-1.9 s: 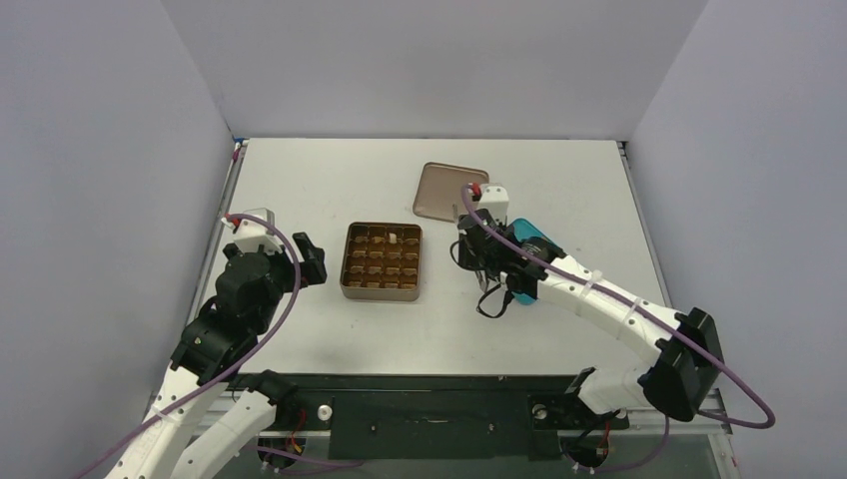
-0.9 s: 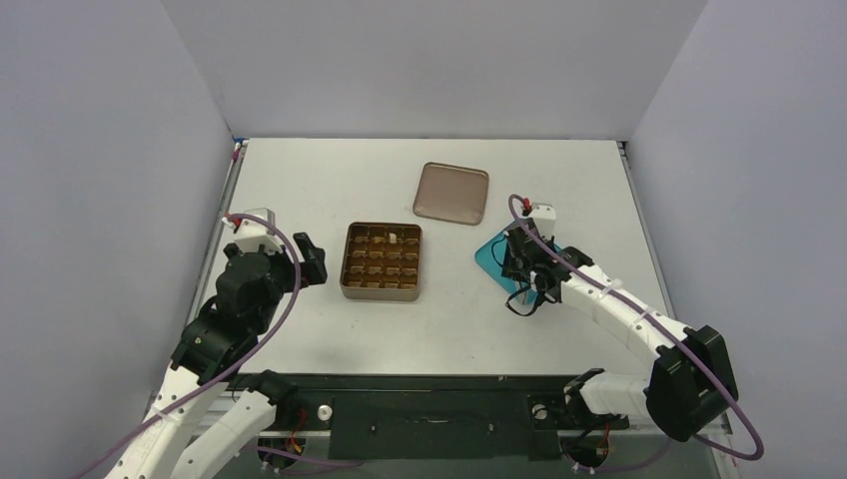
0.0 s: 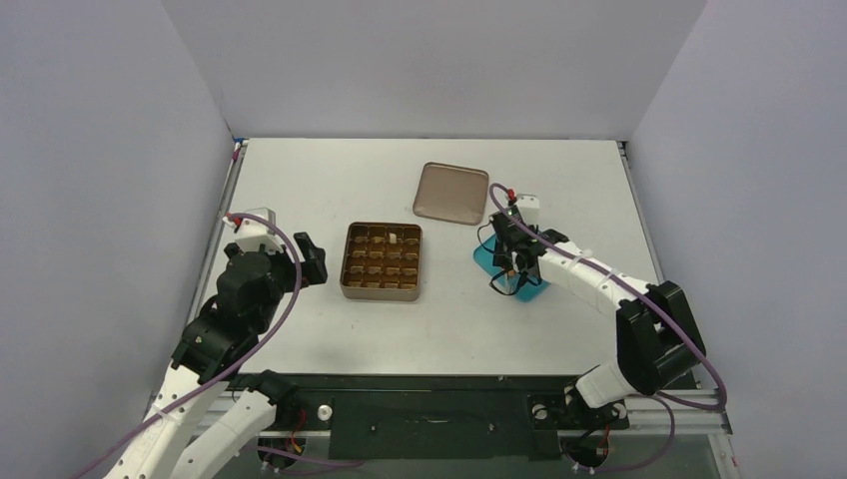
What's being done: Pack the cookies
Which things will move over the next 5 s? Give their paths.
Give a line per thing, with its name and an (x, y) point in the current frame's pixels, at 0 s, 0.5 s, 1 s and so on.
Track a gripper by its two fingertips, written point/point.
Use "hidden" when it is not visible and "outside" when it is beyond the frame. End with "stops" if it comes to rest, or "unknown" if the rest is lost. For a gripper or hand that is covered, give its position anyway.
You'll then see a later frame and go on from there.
metal tongs: (511, 254) (511, 254) (503, 254) (477, 257) (441, 263) (427, 265) (425, 266) (425, 265) (428, 261) (435, 253) (498, 256)
robot's right gripper: (503, 258)/(513, 260) (506, 257)/(513, 258) (505, 256)/(511, 257) (474, 256)/(480, 256) (432, 262)/(438, 260) (422, 268)/(428, 266) (422, 265)/(428, 263) (423, 265)/(430, 263) (420, 266)/(430, 263) (426, 255)/(436, 253) (486, 252)/(498, 252)

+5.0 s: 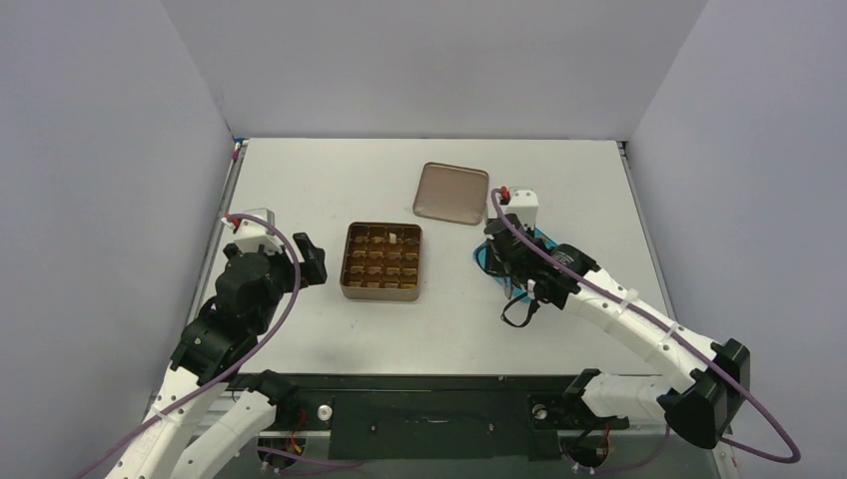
metal tongs: (503, 257) (538, 266) (546, 270) (543, 269) (541, 265) (537, 264) (514, 258) (456, 255) (408, 262) (387, 264) (380, 265)
robot's right gripper: (491, 252)/(503, 253) (528, 265)/(541, 267) (535, 268)/(548, 272) (530, 266)/(543, 271) (528, 264)/(540, 268) (529, 266)/(534, 268) (504, 256)/(510, 257) (449, 255)/(455, 254) (396, 273)/(402, 270) (376, 271)/(381, 269) (371, 273)/(378, 269)

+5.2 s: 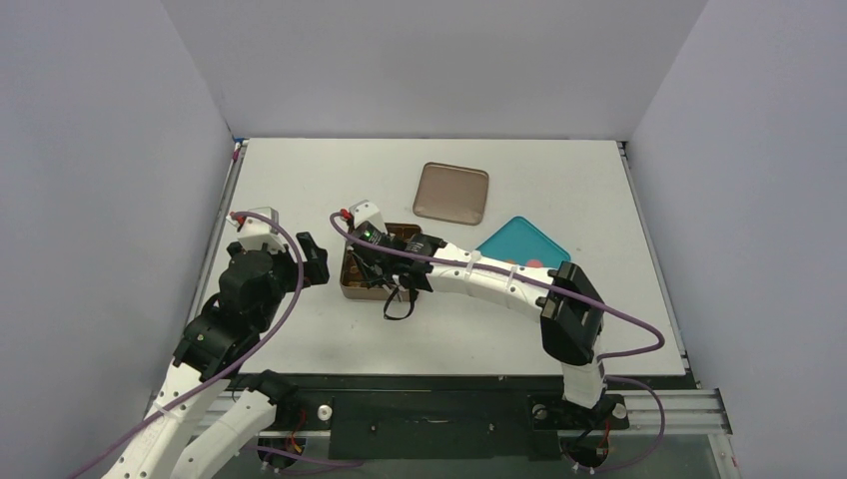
metal tongs: (379, 265) (394, 267) (431, 271) (478, 278) (508, 290) (517, 299) (517, 302) (515, 302) (513, 302) (514, 293) (502, 283)
robot's right gripper: (368, 271)/(378, 267) (377, 271)/(387, 267) (416, 268)/(427, 264) (472, 266)/(483, 265) (500, 286)/(514, 286) (505, 302)/(521, 304) (507, 299)/(521, 302) (505, 299)/(519, 302) (502, 302)/(516, 306) (506, 301)/(515, 303) (500, 275)/(509, 276)

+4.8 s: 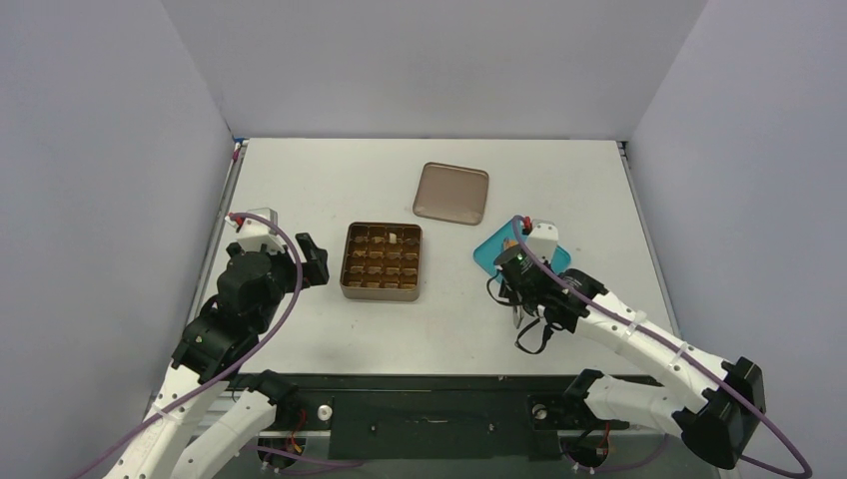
round orange cookie: (510, 246) (463, 242) (425, 238) hidden hidden hidden hidden hidden hidden (375, 251) (375, 251)
metal tongs: (515, 286) (475, 277) (436, 269) (406, 266) (398, 271) (397, 271) (396, 271) (396, 271) (399, 267) (441, 266) (492, 279)
robot's right gripper: (507, 283)/(516, 285) (470, 272)/(480, 271) (428, 277)/(437, 275) (398, 279)/(407, 276) (388, 278)/(397, 275) (388, 277)/(398, 273) (390, 276)/(401, 272) (387, 275)/(401, 271) (389, 272)/(401, 268) (430, 267)/(442, 265) (494, 270)/(507, 271)

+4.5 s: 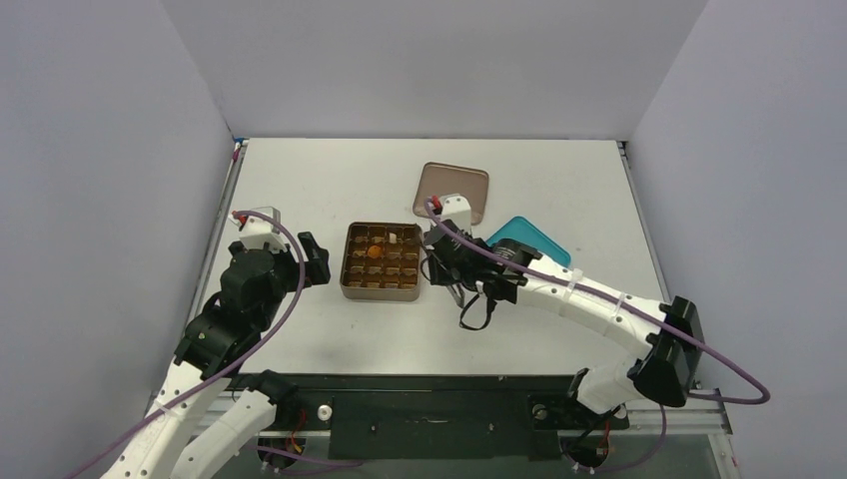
metal tongs: (447, 267) (495, 280) (534, 292) (536, 298) (536, 298) (536, 297) (531, 293) (501, 278) (463, 277) (425, 277) (419, 277)
robot's right gripper: (434, 267)/(446, 265) (497, 271)/(510, 273) (527, 292)/(541, 295) (525, 298)/(539, 302) (525, 299)/(539, 303) (524, 298)/(537, 302) (525, 296)/(535, 299) (493, 275)/(503, 276) (454, 270)/(463, 268) (417, 282)/(425, 278) (409, 283)/(417, 278)

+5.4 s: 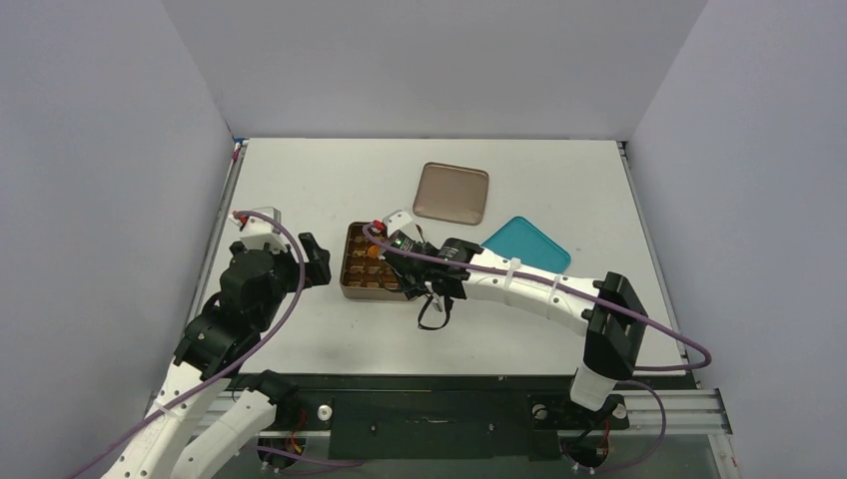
metal tongs: (417, 278) (418, 277) (417, 274) (424, 273) (428, 286) (427, 290) (421, 284) (424, 271) (426, 270) (486, 272) (516, 274)
robot's right gripper: (410, 282)/(419, 278) (409, 280)/(420, 275) (405, 279)/(419, 272) (414, 278)/(426, 273) (425, 294)/(430, 292) (422, 297)/(426, 295) (417, 290)/(421, 289) (416, 275)/(420, 274) (419, 272)/(423, 271) (480, 262)/(487, 262) (514, 270)/(523, 272)

